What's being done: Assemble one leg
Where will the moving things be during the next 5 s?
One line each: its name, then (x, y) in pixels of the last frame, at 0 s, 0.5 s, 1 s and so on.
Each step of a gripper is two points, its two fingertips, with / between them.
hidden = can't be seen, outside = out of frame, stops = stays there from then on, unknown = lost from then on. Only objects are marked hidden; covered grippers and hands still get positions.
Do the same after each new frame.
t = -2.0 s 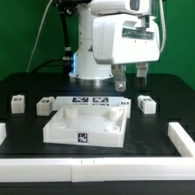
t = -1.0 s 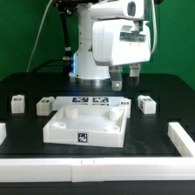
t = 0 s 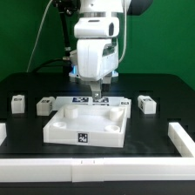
white square tabletop: (87, 125) (87, 125) (87, 125) (87, 125) (86, 126) (90, 130) (103, 134) (119, 138) (136, 142) (139, 144) (139, 144)
gripper: (99, 97)/(106, 91) (99, 106)/(103, 98) (98, 118)/(103, 108) (99, 118)/(102, 109) (100, 113)/(101, 112) (100, 114)/(101, 113) (119, 121)/(119, 120) (123, 122)/(123, 121) (134, 126)/(134, 125) (138, 128)/(137, 127) (140, 133)/(135, 123)

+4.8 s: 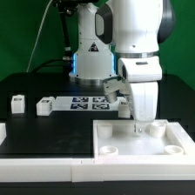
gripper: (139, 131)/(136, 125) (140, 133)/(135, 123) (137, 103)/(138, 97) (133, 105)/(141, 98) (134, 102)/(157, 98) (137, 101)/(164, 99) (136, 102)/(162, 99) (137, 98)/(162, 97) (140, 97)/(164, 96) (139, 103)/(163, 101) (146, 102)/(156, 101)

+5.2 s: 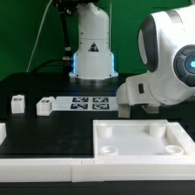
white table leg with tags: (150, 104) (152, 98) (157, 91) (160, 89) (162, 88) (164, 97) (165, 101) (169, 107) (174, 114) (178, 121) (178, 127)
gripper: (146, 102)/(156, 101) (147, 96)/(158, 95) (151, 86)/(163, 85) (151, 89)/(163, 88) (155, 82)/(168, 80) (155, 95)/(169, 92) (155, 95)/(169, 93) (159, 102)/(175, 100) (160, 104)/(175, 102) (167, 114)/(182, 111) (167, 120)/(182, 118)

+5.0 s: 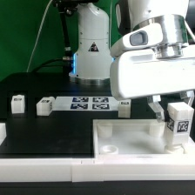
white table leg with tags: (178, 127) (178, 131) (177, 133) stops
gripper: (167, 120)/(182, 118) (166, 127)/(181, 125) (161, 128)/(186, 124) (157, 129)/(190, 123) (161, 116)/(193, 111) (163, 119)/outside (163, 119)/outside (162, 122)/outside (159, 124)/(193, 116) (168, 122)/(184, 119) (169, 120)/(187, 121)

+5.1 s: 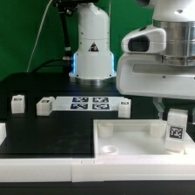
gripper: (169, 120)/(187, 121) (173, 118)/(188, 123) (167, 116)/outside (160, 123)/outside (162, 128)/(191, 120) (170, 124)/(186, 122) (170, 123)/(187, 126) (171, 121)/(186, 126) (163, 121)/outside (164, 127)/outside (169, 127)/(187, 121)

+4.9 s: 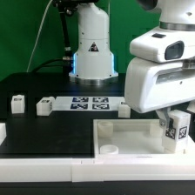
gripper: (169, 127)/(187, 121) (170, 125)/(187, 124) (167, 122)/(184, 126) (168, 121)/(186, 128) (167, 122)/outside (165, 127)/outside (166, 131)/(189, 120) (171, 128)/(183, 123) (168, 126)/(186, 127) (168, 124)/(185, 129) (160, 123)/outside

